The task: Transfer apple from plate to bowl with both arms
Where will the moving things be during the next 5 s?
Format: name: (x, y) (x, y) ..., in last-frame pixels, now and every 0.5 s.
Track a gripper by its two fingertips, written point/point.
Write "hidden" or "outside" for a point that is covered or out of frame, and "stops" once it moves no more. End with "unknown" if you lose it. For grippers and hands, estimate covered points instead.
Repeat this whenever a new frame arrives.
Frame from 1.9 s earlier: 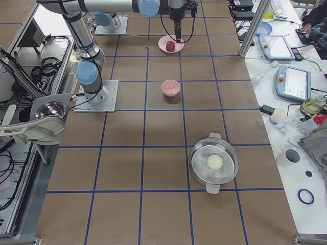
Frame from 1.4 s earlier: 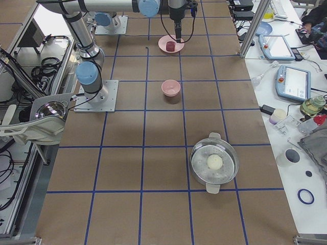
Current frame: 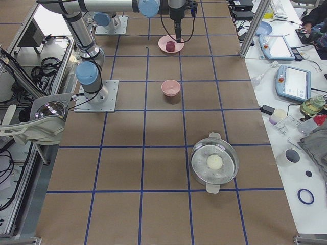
robot's left gripper: outside/(178, 6) (179, 15)/(180, 22) (177, 25)/(177, 32) (175, 29)/(175, 36) (173, 35)/(174, 42) (171, 41)/(172, 47) (170, 42)/(171, 49) (169, 43)/(170, 50) (170, 44)/(170, 51) (170, 43)/(171, 49) (173, 37)/(174, 42)
robot's right gripper: (178, 32)/(179, 42) (178, 32)/(179, 42) (178, 32)/(179, 42) (178, 32)/(179, 42) (179, 32)/(179, 42) (178, 32)/(179, 43) (178, 33)/(179, 43) (179, 33)/(180, 44) (178, 36)/(179, 46) (174, 58)/(175, 68) (169, 74)/(169, 84)

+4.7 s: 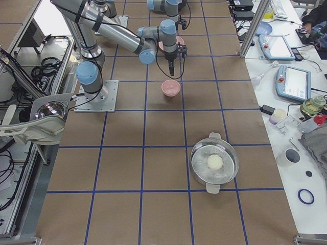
small pink bowl: (171, 88) (170, 88) (170, 88) (170, 86) (170, 77) (171, 69) (171, 65) stops
robot's left gripper: (171, 41)/(172, 47) (173, 34)/(174, 40) (174, 30)/(175, 35) (176, 26)/(177, 30) (176, 20)/(177, 25) (175, 19)/(176, 24) (175, 19)/(176, 24) (175, 19)/(175, 25) (175, 19)/(176, 24) (174, 24)/(176, 29) (175, 30)/(178, 35)
robot's right gripper: (172, 66)/(172, 76) (168, 77)/(168, 85) (167, 83)/(167, 85) (171, 83)/(171, 84) (172, 75)/(172, 76) (171, 62)/(171, 63) (168, 61)/(168, 62) (170, 57)/(171, 63) (181, 46)/(182, 55) (183, 40)/(183, 50) (183, 35)/(181, 45)

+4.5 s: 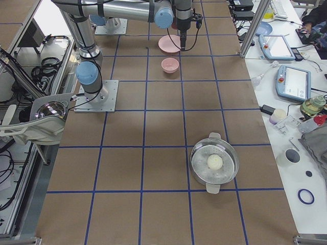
red apple: (176, 24) (174, 34) (173, 44) (171, 51) (170, 56) (170, 60) (170, 64) stops
robot's left gripper: (174, 24)/(176, 30) (175, 31)/(178, 36) (171, 41)/(175, 47) (169, 49)/(173, 55) (169, 53)/(172, 59) (169, 56)/(172, 63) (168, 58)/(171, 64) (169, 54)/(172, 60) (170, 40)/(172, 46) (172, 17)/(173, 22) outside
robot's right gripper: (183, 39)/(183, 49) (183, 34)/(181, 44) stops

